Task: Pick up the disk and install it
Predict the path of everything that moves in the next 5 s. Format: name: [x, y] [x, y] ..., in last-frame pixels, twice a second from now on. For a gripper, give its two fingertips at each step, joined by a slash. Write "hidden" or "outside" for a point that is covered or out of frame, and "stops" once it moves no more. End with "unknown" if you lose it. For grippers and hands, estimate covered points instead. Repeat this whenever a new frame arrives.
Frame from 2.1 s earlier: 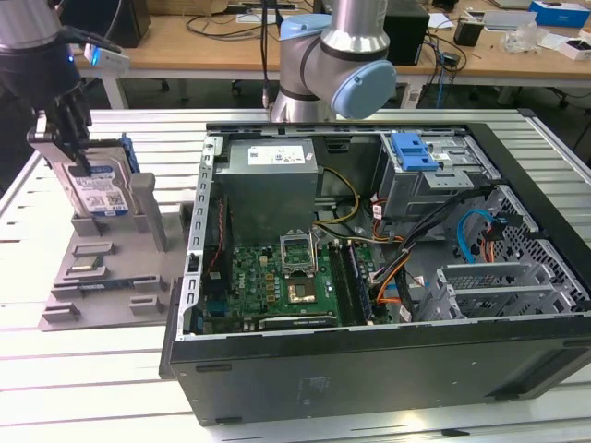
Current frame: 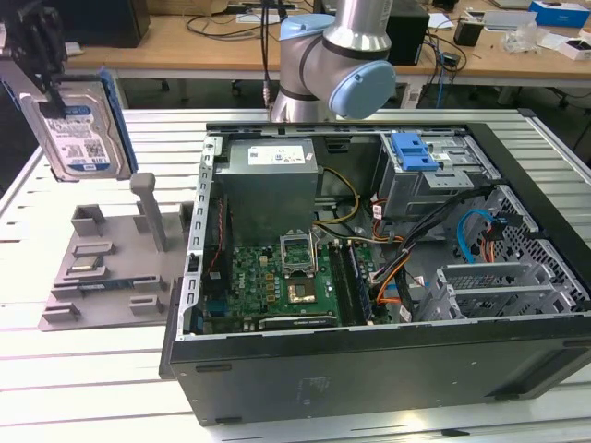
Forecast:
hard disk in blue caddy: [73, 129] [64, 106] [56, 84] [52, 71] [52, 70] [60, 70] [75, 69] [109, 69] [138, 69] [166, 70] [191, 70]
gripper: [85, 128]/[80, 140] [73, 102]/[68, 114] [62, 78]/[56, 89] [57, 68]/[51, 78] [56, 66]/[50, 76] [57, 65]/[51, 76] [81, 64]/[76, 75] [110, 63]/[106, 73] [141, 61]/[138, 72] [164, 60]/[163, 70] [195, 59]/[195, 69]

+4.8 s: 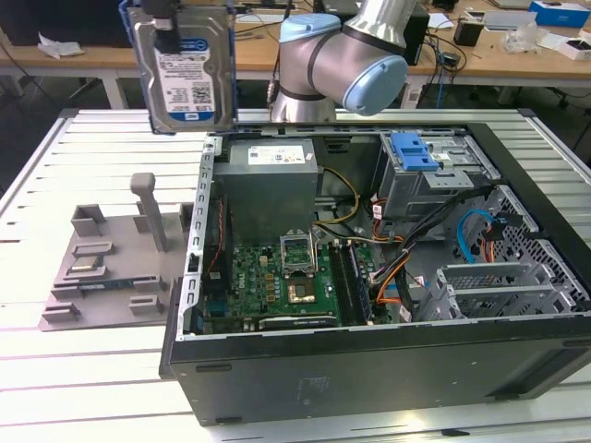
hard disk in blue caddy: [183, 70] [204, 70] [226, 70] [254, 71] [278, 72] [298, 73] [302, 78] [305, 82] [309, 87] [312, 93] [315, 102]
gripper: [183, 60]/[182, 70] [209, 59]/[209, 68] [230, 58]/[232, 67] [255, 56]/[257, 66] [275, 55]/[279, 65] [296, 54]/[300, 63] [302, 56]/[306, 66] [307, 65]/[312, 76] [310, 69]/[315, 80] [312, 73]/[317, 85] [315, 81]/[321, 93]

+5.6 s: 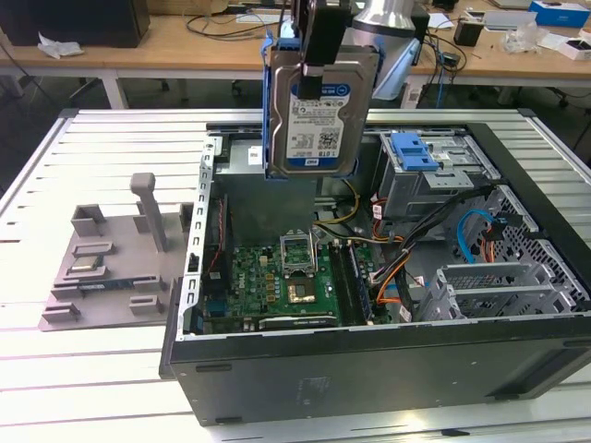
hard disk in blue caddy: [318, 113] [322, 124] [326, 135] [331, 146] [335, 157] [355, 163] [380, 166] [415, 176] [430, 184] [453, 199] [470, 208]
gripper: [319, 92]/[324, 105] [323, 105]/[329, 119] [326, 115]/[333, 130] [330, 127]/[337, 143] [338, 135]/[345, 153] [356, 139]/[364, 157] [385, 142]/[395, 159] [416, 148]/[428, 166] [435, 158]/[448, 177] [451, 170]/[465, 190] [466, 174]/[481, 196]

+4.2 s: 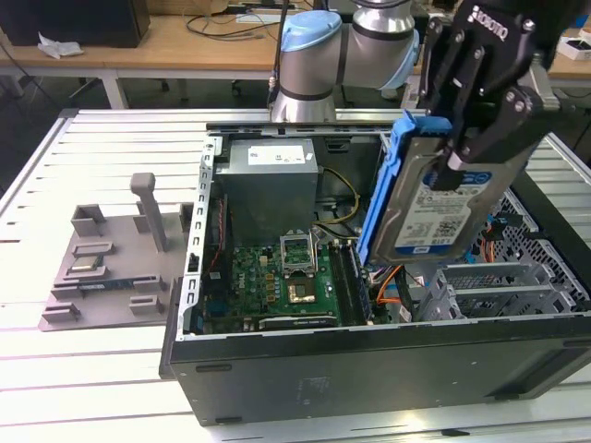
hard disk in blue caddy: [442, 194] [460, 202] [481, 208] [507, 208] [525, 209] [540, 209] [549, 209] [549, 209] [546, 212] [542, 216] [537, 220]
gripper: [441, 162]/[454, 182] [455, 172]/[470, 193] [481, 174]/[498, 196] [514, 173]/[532, 194] [538, 171]/[557, 192] [556, 170]/[576, 191] [558, 170]/[578, 191] [558, 170]/[578, 191] [557, 171]/[577, 192] [554, 176]/[573, 197] [546, 179]/[564, 200]

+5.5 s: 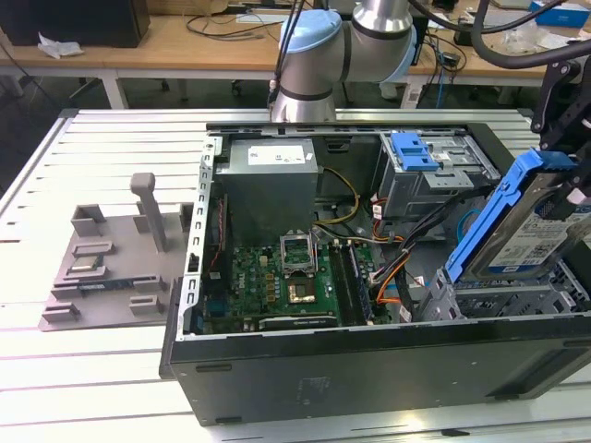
hard disk in blue caddy: [533, 222] [529, 225] [526, 226] [526, 226] [522, 231] [517, 239] [512, 246] [507, 254] [504, 258] [502, 261] [501, 264]
gripper: [544, 183]/[561, 203] [539, 186]/[556, 207] [534, 187]/[550, 208] [533, 187]/[550, 208] [531, 192]/[547, 212] [525, 201]/[540, 221] [520, 208]/[535, 229] [516, 215]/[531, 235] [512, 222]/[526, 242] [510, 225]/[524, 246] [509, 227]/[523, 247]

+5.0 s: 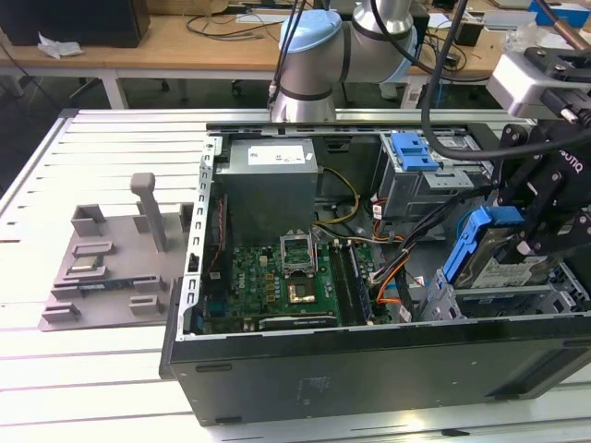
hard disk in blue caddy: [501, 264] [490, 280] [480, 296] [474, 305] stops
gripper: [509, 227]/[523, 247] [508, 224]/[525, 250] [510, 230]/[521, 245] [515, 237]/[515, 238] [515, 238]/[515, 238] [527, 232]/[528, 233] [536, 222]/[536, 222] [539, 210]/[539, 210] [529, 197]/[530, 197] stops

